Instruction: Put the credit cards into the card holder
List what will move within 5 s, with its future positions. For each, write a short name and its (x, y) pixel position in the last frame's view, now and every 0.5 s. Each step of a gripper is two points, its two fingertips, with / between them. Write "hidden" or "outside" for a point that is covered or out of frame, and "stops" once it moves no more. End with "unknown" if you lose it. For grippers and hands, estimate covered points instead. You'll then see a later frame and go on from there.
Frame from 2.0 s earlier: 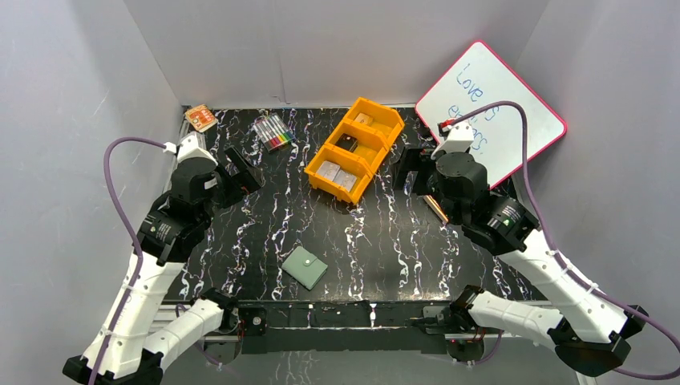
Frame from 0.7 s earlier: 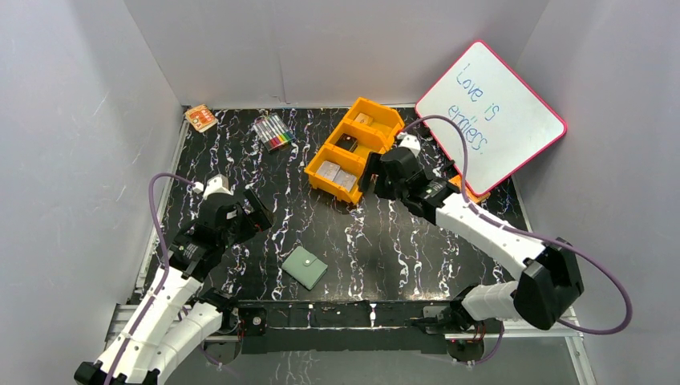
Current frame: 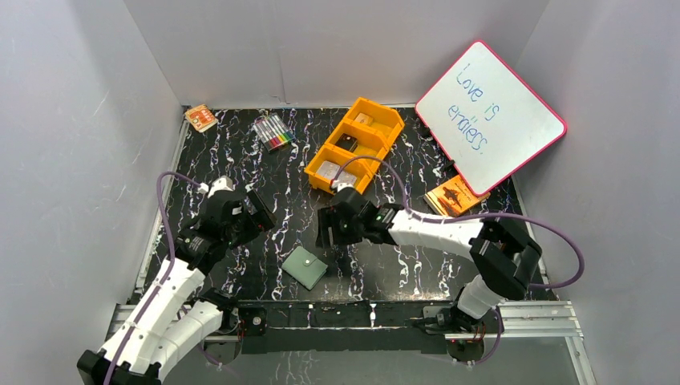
green card holder: (305, 267) (305, 267) (313, 268) (321, 269) (320, 269) (321, 269) (321, 269) (321, 268) (322, 268) (324, 268) (331, 270)
robot's left gripper: (249, 232)/(276, 217) (272, 268)/(291, 251) (289, 270)/(299, 263) (301, 255)/(311, 248) (303, 254)/(310, 248) (313, 249)/(314, 248) (316, 256)/(317, 255) (317, 256)/(318, 255) (316, 257)/(317, 256) stops
robot's right gripper: (318, 243)/(337, 240) (320, 264)/(330, 261) (326, 272)/(333, 270) (335, 270)/(349, 267) (319, 262)/(332, 257) (322, 268)/(335, 262) (320, 269)/(335, 261) (322, 266)/(333, 260) (325, 263)/(329, 261) (332, 262)/(332, 262) (360, 261)/(360, 261)

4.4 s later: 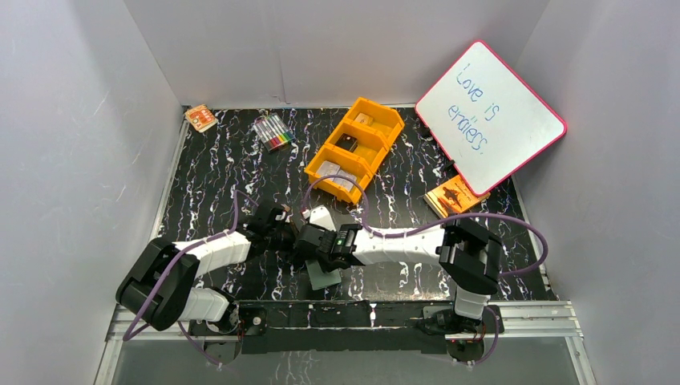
green card holder: (323, 268) (330, 269) (338, 271) (335, 269) (326, 266) (331, 265) (338, 264) (344, 265) (347, 266) stops
robot's left gripper: (316, 257)/(317, 256) (315, 257)/(316, 256) (304, 255)/(321, 243) (301, 260)/(320, 245) (304, 262)/(323, 247) (309, 249)/(329, 235) (299, 258)/(320, 245) (296, 262)/(317, 249) (292, 263)/(313, 249) (291, 263)/(312, 250) (299, 262)/(318, 250)
robot's right gripper: (330, 261)/(330, 261) (348, 260)/(348, 260) (354, 256)/(354, 256) (341, 252)/(341, 252) (337, 252)/(337, 252) (343, 249)/(343, 249) (358, 247)/(358, 247) (383, 264)/(395, 266) (356, 246)/(372, 244) (335, 256)/(343, 255) (360, 267)/(364, 267)

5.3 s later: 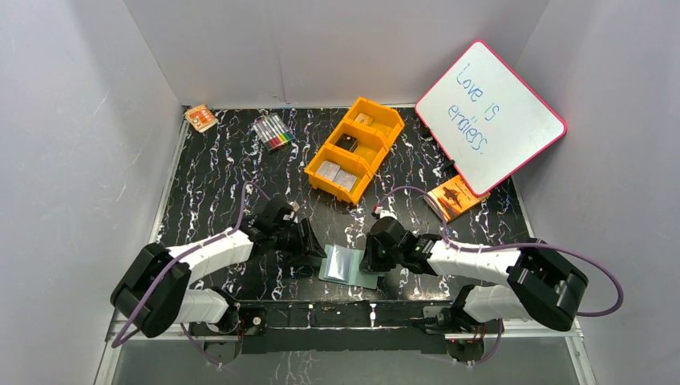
green card holder: (350, 267) (347, 266) (351, 265) (355, 265) (346, 264) (336, 263) (337, 263) (344, 263) (350, 264) stops
robot's left gripper: (313, 263)/(326, 256) (325, 262)/(337, 257) (339, 257)/(345, 255) (348, 255)/(349, 254) (334, 255)/(336, 255) (330, 254)/(334, 253) (337, 251)/(341, 250) stops
robot's right gripper: (361, 266)/(364, 266) (359, 264)/(362, 264) (358, 264)/(362, 264) (361, 263)/(369, 263) (355, 264)/(369, 265) (337, 260)/(350, 259) (345, 265)/(358, 266) (347, 262)/(362, 264) (343, 262)/(363, 264) (341, 262)/(361, 263) (352, 265)/(361, 266)

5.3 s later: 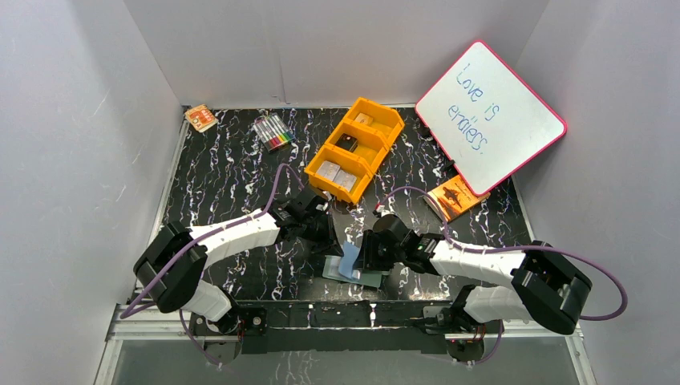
robot's left gripper: (342, 254)/(343, 254) (341, 254)/(342, 254) (338, 257)/(340, 257) (335, 259)/(337, 259) (328, 259)/(329, 259) (319, 261)/(322, 260) (306, 262)/(322, 256) (301, 264)/(319, 256) (304, 265)/(321, 259) (314, 265)/(330, 259) (317, 264)/(333, 259)
robot's right gripper: (354, 265)/(362, 266) (359, 267)/(369, 268) (366, 268)/(373, 269) (379, 268)/(394, 271) (362, 242)/(377, 242) (356, 261)/(371, 261) (348, 259)/(364, 260) (346, 258)/(361, 260) (341, 258)/(356, 259) (356, 256)/(372, 256) (376, 268)/(380, 268)

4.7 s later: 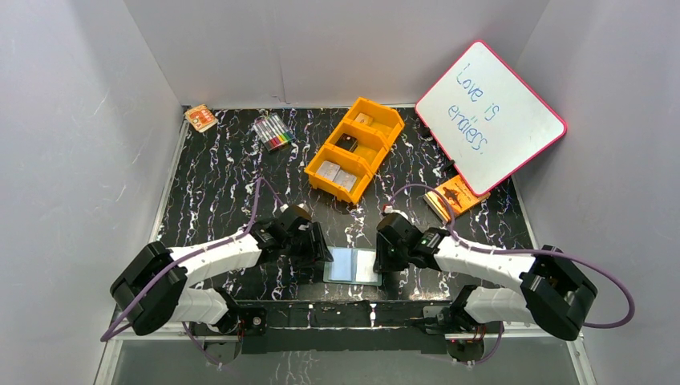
robot's left gripper: (316, 264)/(332, 259) (328, 266)/(340, 261) (342, 259)/(345, 257) (343, 257)/(345, 256) (331, 256)/(334, 255) stops
robot's right gripper: (375, 268)/(381, 268) (376, 269)/(379, 269) (374, 268)/(378, 269) (371, 267)/(378, 268) (364, 253)/(380, 252) (336, 257)/(350, 256) (332, 262)/(348, 261) (333, 263)/(349, 262) (337, 264)/(353, 264) (341, 263)/(356, 264) (346, 265)/(361, 266)

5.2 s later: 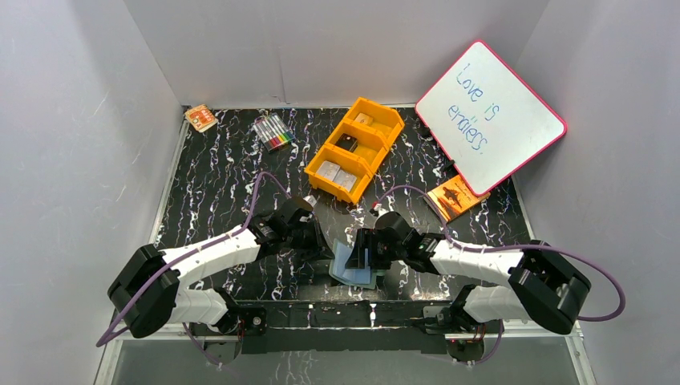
robot's left gripper: (333, 257)/(334, 256) (329, 260)/(330, 260) (327, 261)/(328, 260) (324, 262)/(325, 262) (320, 265)/(322, 264) (320, 265)/(322, 264) (320, 264)/(321, 263) (320, 264)/(321, 263) (319, 265)/(321, 265) (318, 266)/(320, 266) (313, 267)/(320, 265)
robot's right gripper: (346, 265)/(361, 266) (349, 265)/(364, 266) (350, 266)/(366, 267) (365, 258)/(383, 260) (338, 259)/(353, 258) (326, 264)/(345, 261) (325, 266)/(345, 262) (335, 266)/(351, 263) (338, 268)/(354, 265) (332, 266)/(347, 263) (322, 266)/(339, 263)

